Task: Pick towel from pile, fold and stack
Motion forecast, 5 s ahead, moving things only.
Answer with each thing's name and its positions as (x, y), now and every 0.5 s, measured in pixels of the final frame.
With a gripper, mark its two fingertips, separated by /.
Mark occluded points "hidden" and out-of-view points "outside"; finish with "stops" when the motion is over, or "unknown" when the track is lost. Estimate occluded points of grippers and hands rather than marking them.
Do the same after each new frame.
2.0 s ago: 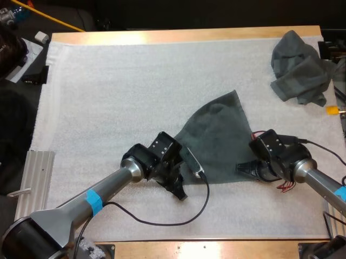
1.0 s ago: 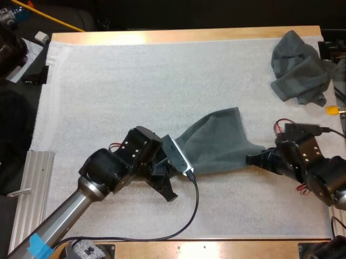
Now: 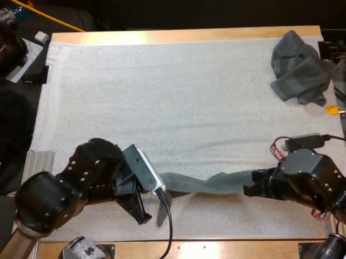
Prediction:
dark gray towel: (204, 186) (193, 181) (195, 163) (192, 160) (188, 153) stops
left gripper: (159, 185)/(158, 181) (171, 166)/(170, 163) (166, 141)/(164, 138) (165, 133)/(158, 120) (161, 125)/(161, 113) (148, 145)/(149, 131) (136, 178)/(137, 161) (133, 202)/(135, 186) (136, 206)/(137, 192) stops
right gripper: (252, 182)/(252, 179) (230, 168)/(230, 165) (228, 137)/(228, 134) (225, 127)/(223, 122) (222, 117)/(216, 107) (240, 133)/(234, 124) (263, 165)/(256, 155) (270, 190)/(262, 181) (261, 199)/(252, 190) (250, 193)/(240, 186) (240, 189)/(232, 184)

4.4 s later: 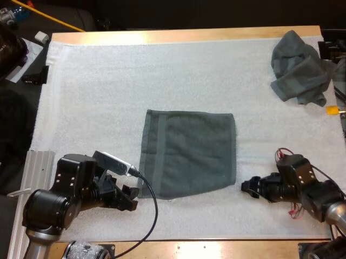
dark gray towel: (188, 153) (188, 153) (188, 153) (188, 153) (188, 154) (191, 156) (193, 157) (193, 157) (193, 157) (197, 161) (203, 176)
left gripper: (136, 206)/(138, 192) (137, 206)/(139, 192) (137, 206)/(140, 192) (137, 205)/(140, 192) (138, 203)/(141, 190) (144, 200)/(148, 189) (152, 201)/(154, 191) (161, 203)/(159, 193) (158, 200)/(157, 196) (154, 199)/(154, 196) (155, 213)/(155, 210)
right gripper: (252, 194)/(242, 186) (242, 190)/(234, 184) (232, 186)/(226, 182) (224, 183)/(220, 180) (226, 182)/(223, 179) (231, 184)/(229, 181) (233, 185)/(231, 182) (233, 185)/(231, 182) (234, 185)/(232, 182) (239, 189)/(237, 187) (244, 205)/(242, 202)

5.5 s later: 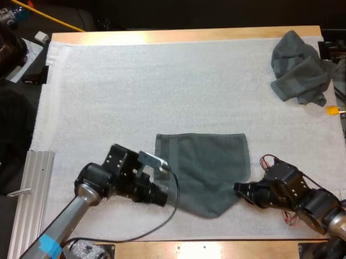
dark gray towel: (203, 173) (202, 161) (202, 155) (202, 155) (201, 154) (201, 153) (201, 153) (201, 153) (201, 153) (201, 153) (203, 153)
left gripper: (165, 200)/(165, 196) (164, 175)/(164, 173) (159, 154)/(159, 151) (163, 147)/(158, 145) (164, 144)/(155, 143) (161, 145)/(151, 147) (155, 162)/(143, 167) (150, 175)/(139, 182) (149, 180)/(137, 189) (149, 184)/(137, 191) (149, 185)/(137, 192)
right gripper: (238, 190)/(236, 188) (236, 168)/(236, 165) (241, 154)/(241, 151) (241, 147)/(238, 139) (242, 144)/(236, 132) (246, 145)/(237, 133) (251, 140)/(246, 126) (255, 142)/(258, 131) (252, 144)/(256, 136) (245, 148)/(248, 139) (243, 150)/(245, 143)

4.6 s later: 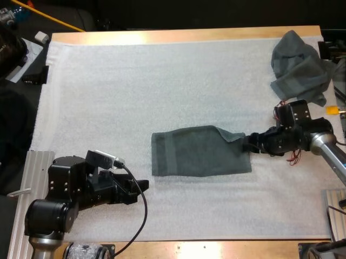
dark gray towel: (201, 153) (204, 154) (208, 155) (211, 155) (244, 156) (227, 159) (224, 159) stops
left gripper: (149, 185)/(137, 192) (149, 185)/(138, 192) (150, 186)/(138, 193) (150, 186)/(138, 193) (150, 186)/(138, 193) (151, 187)/(138, 194) (151, 187)/(138, 194) (151, 187)/(138, 194) (151, 187)/(138, 194) (151, 186)/(138, 193) (162, 179)/(149, 185)
right gripper: (243, 148)/(246, 140) (243, 151)/(245, 144) (243, 153)/(244, 148) (243, 155)/(243, 152) (262, 156)/(262, 154) (213, 158)/(213, 155) (201, 158)/(200, 153) (195, 166)/(193, 156) (188, 174)/(184, 165) (215, 169)/(219, 159) (229, 175)/(232, 164)

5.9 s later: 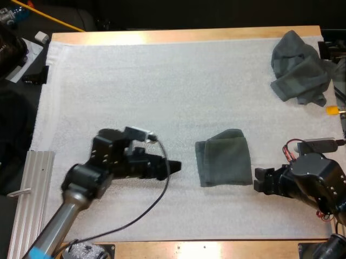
dark gray towel: (224, 159) (224, 159) (224, 159) (218, 158) (208, 155) (199, 153) (155, 150) (105, 152) (88, 154) stops
left gripper: (181, 166)/(168, 170) (193, 163)/(182, 166) (204, 160)/(196, 161) (207, 159)/(201, 159) (204, 158)/(200, 158) (202, 157)/(199, 158) (167, 153)/(164, 154) (124, 152)/(122, 154) (112, 148)/(108, 150) (114, 140)/(106, 142) (116, 134)/(107, 138)
right gripper: (255, 186)/(256, 173) (255, 187)/(256, 173) (255, 187)/(256, 174) (255, 187)/(256, 174) (255, 187)/(256, 174) (255, 187)/(256, 174) (255, 187)/(256, 174) (254, 189)/(253, 176) (253, 190)/(251, 178) stops

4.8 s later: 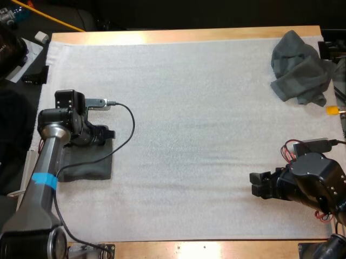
left gripper: (115, 134)/(105, 138) (119, 136)/(109, 141) (119, 145)/(109, 150) (116, 144)/(106, 147) (112, 139)/(107, 145) (108, 141)/(109, 150) (104, 146)/(111, 157) (101, 155)/(111, 172) (79, 174)/(99, 193) (56, 204)/(90, 209) (58, 220)/(92, 226)
right gripper: (252, 190)/(250, 178) (251, 190)/(249, 178) (251, 190)/(248, 178) (250, 190)/(247, 177) (249, 175)/(248, 162) (270, 154)/(268, 143) (305, 144)/(304, 134) (313, 155)/(324, 141) (322, 186)/(333, 159) (334, 219)/(340, 185) (343, 237)/(341, 202)

